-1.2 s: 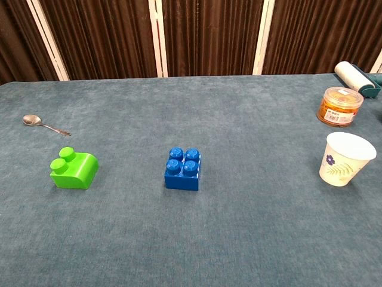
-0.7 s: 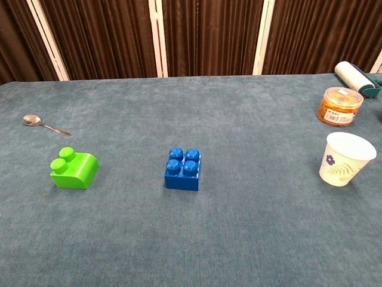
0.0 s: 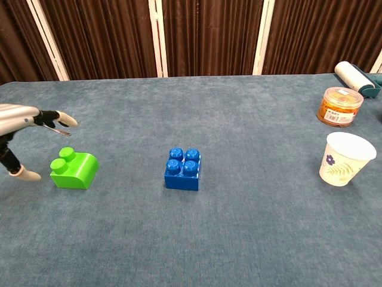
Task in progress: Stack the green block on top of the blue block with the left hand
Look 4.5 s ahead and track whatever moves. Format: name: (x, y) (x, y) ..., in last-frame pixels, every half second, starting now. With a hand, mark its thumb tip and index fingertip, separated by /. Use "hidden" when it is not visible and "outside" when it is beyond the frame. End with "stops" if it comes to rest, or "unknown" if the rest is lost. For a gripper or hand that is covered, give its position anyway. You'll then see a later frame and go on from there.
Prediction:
green block: (75, 170) (75, 170) (86, 160) (118, 139) (157, 135) (175, 147) (180, 152) (179, 156) stops
left robot hand: (39, 178)/(76, 124) (58, 185)/(89, 144) (77, 176)/(99, 139) (112, 155)/(129, 119) (151, 150)/(166, 117) (169, 162)/(184, 130) (175, 167)/(189, 135) (173, 170)/(192, 132) (167, 166)/(198, 113) (113, 117)/(143, 57)

